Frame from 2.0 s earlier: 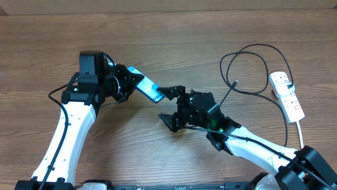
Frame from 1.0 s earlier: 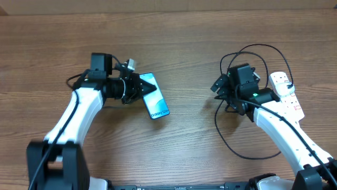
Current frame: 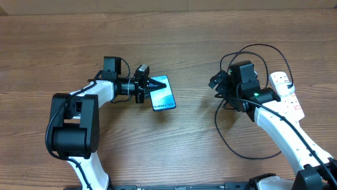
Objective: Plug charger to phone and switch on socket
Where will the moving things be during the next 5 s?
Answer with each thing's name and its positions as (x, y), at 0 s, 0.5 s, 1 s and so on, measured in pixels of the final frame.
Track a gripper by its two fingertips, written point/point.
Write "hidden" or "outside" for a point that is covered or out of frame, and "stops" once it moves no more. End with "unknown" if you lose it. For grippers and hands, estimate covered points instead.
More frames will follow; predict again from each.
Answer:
blue-screen Galaxy phone: (162, 93) (162, 93) (163, 93) (163, 93) (162, 92) (157, 85) (149, 76) (155, 78) (161, 79) stops
black charger cable: (252, 94) (252, 94) (252, 94) (252, 94) (251, 94) (250, 97) (248, 101) (241, 102) (239, 101) stops
robot's left gripper: (165, 88)/(165, 87) (165, 88)/(165, 87) (165, 87)/(165, 87) (165, 87)/(165, 87) (165, 87)/(165, 87) (161, 77)/(161, 77) (152, 69)/(152, 69) (159, 71)/(159, 71) (166, 73)/(166, 73) stops
robot's right gripper: (213, 81)/(232, 96) (217, 84)/(232, 97) (223, 83)/(236, 94) (225, 89)/(234, 95) (229, 92)/(229, 92) (218, 90)/(218, 90) (200, 121)/(200, 121) (177, 130)/(177, 130) (173, 124)/(173, 124) (171, 121)/(171, 121) (171, 121)/(171, 121)

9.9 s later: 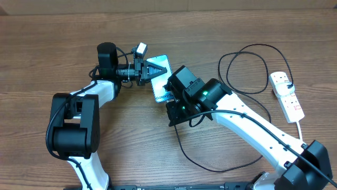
blue-screen Galaxy phone: (161, 78) (161, 78) (161, 78) (161, 78) (162, 76) (160, 73) (162, 74) (165, 76) (166, 78) (176, 93) (168, 103)
robot's left gripper: (166, 72)/(166, 72) (166, 71)/(166, 71) (165, 71)/(165, 71) (166, 72)/(166, 72) (166, 69)/(166, 69) (164, 68)/(164, 67) (164, 63)/(164, 63) (171, 70)/(171, 70) (172, 71)/(172, 71) (182, 88)/(182, 88) (173, 99)/(174, 99)
robot's right gripper: (172, 117)/(172, 117) (172, 114)/(172, 114) (171, 109)/(171, 109) (166, 108)/(177, 104) (169, 108)/(175, 106) (170, 103)/(170, 103) (163, 99)/(163, 99) (163, 103)/(172, 100) (162, 102)/(188, 94) (191, 95)/(220, 97) (192, 94)/(221, 97)

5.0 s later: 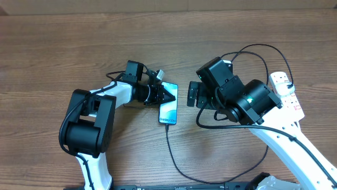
blue-screen Galaxy phone: (168, 103) (167, 107) (166, 109) (164, 109) (163, 108) (164, 107) (165, 106) (165, 106) stops
robot's left gripper: (173, 99)/(174, 99) (170, 103)/(172, 103) (168, 107)/(173, 105) (167, 106)/(176, 102) (164, 105)/(177, 99) (167, 103)/(182, 101) (163, 103)/(180, 98) (163, 102)/(181, 100) (163, 100)/(181, 99) (161, 101)/(181, 98) (158, 99)/(178, 97)

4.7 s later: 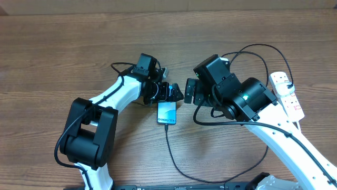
robot's left gripper: (160, 100)/(180, 98) (157, 98)/(177, 96) (144, 90)/(166, 87) (102, 42)/(134, 37) (72, 93)/(113, 87) (60, 130)/(96, 114) (63, 131)/(98, 116) (79, 133)/(111, 123) (75, 131)/(108, 123) (71, 130)/(104, 121) (71, 130)/(104, 121)
robot's right gripper: (189, 91)/(218, 94) (188, 89)/(217, 93) (168, 71)/(194, 74) (205, 98)/(226, 101) (270, 99)/(270, 99) (304, 109)/(304, 109) (302, 106)/(302, 106) (301, 103)/(301, 103) (301, 102)/(301, 102) (303, 104)/(303, 104) (303, 96)/(303, 96)

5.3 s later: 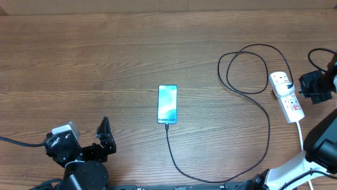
robot's right gripper: (301, 94)/(301, 94) (298, 94)/(298, 94) (295, 95)/(295, 95) (296, 94)/(296, 94) (293, 96)/(293, 96) (294, 97)/(294, 97) (293, 96)/(293, 96) (290, 98)/(290, 98) (294, 102)/(294, 102) (291, 96)/(291, 96) (292, 95)/(292, 95)

